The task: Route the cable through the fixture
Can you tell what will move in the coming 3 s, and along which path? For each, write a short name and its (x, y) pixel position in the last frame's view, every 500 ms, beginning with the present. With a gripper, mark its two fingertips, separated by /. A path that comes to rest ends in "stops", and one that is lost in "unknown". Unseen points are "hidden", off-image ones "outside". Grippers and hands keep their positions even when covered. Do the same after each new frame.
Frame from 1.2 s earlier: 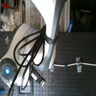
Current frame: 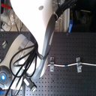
robot gripper: (20, 64)/(26, 66) (20, 64)/(26, 66) (21, 64)/(26, 66) (22, 63)/(26, 66) (21, 63)/(24, 65) (21, 62)/(23, 63) (19, 61)/(21, 62)

